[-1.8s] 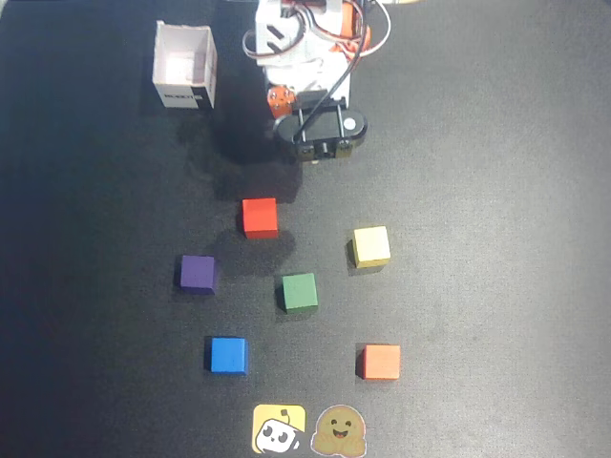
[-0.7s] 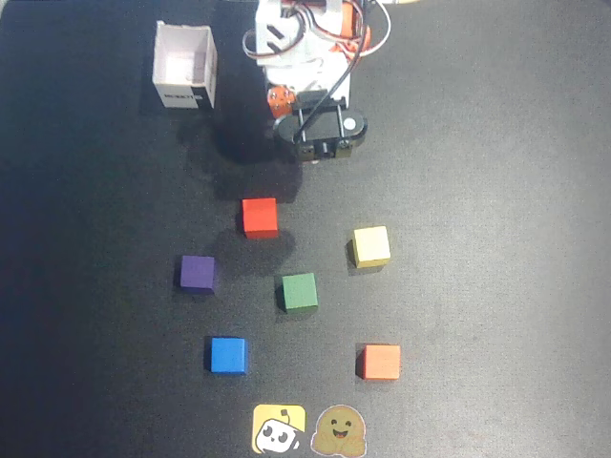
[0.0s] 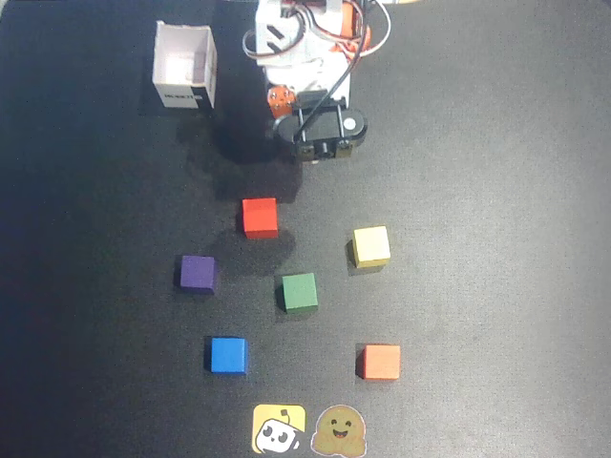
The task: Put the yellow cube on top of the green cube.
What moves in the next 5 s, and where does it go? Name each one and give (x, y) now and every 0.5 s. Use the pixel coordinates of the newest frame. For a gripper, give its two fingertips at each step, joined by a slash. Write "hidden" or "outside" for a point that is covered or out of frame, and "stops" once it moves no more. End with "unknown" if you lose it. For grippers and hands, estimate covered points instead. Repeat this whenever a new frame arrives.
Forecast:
gripper: (308, 161)/(307, 161) (308, 161)/(307, 161) (308, 161)/(307, 161) (308, 161)/(307, 161) (308, 161)/(307, 161) (308, 161)/(307, 161) (308, 161)/(307, 161) (308, 161)/(307, 161) (309, 164)/(303, 164) (340, 181)/(317, 182) (371, 230)/(340, 233)

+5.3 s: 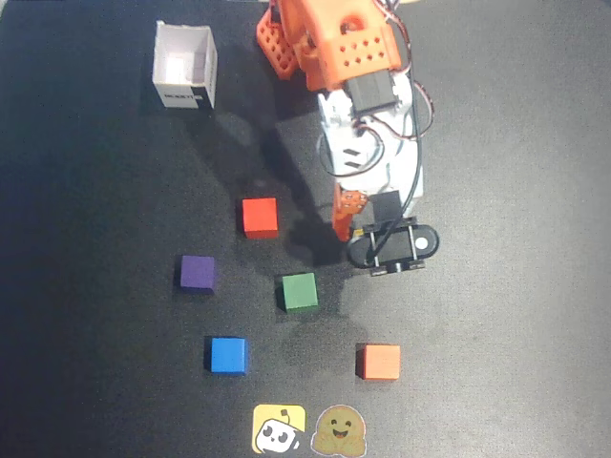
yellow cube: (371, 246) (371, 246) (371, 246) (368, 239) hidden (302, 258) (300, 281) (300, 285) stops
gripper: (389, 233)/(358, 236) (392, 245)/(362, 248) (388, 243)/(361, 245) (383, 236)/(364, 237) (344, 239)/(324, 236) (315, 265)/(295, 262) (315, 283)/(295, 281) (315, 288)/(295, 287) (315, 289)/(293, 287) (316, 288)/(286, 286) (317, 293)/(282, 289)

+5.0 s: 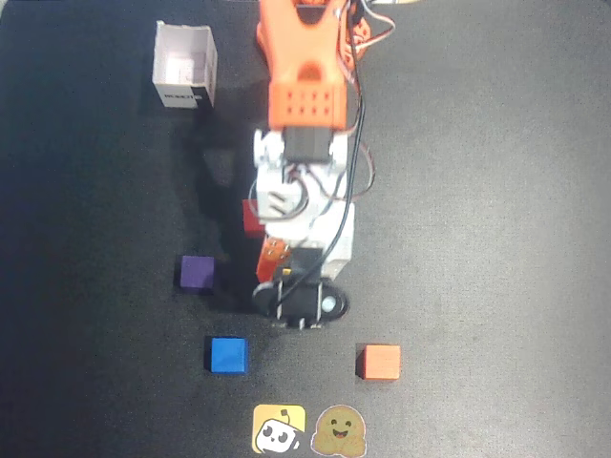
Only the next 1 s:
gripper: (317, 293)/(282, 289) (320, 236)/(318, 236) (321, 184)/(320, 184)

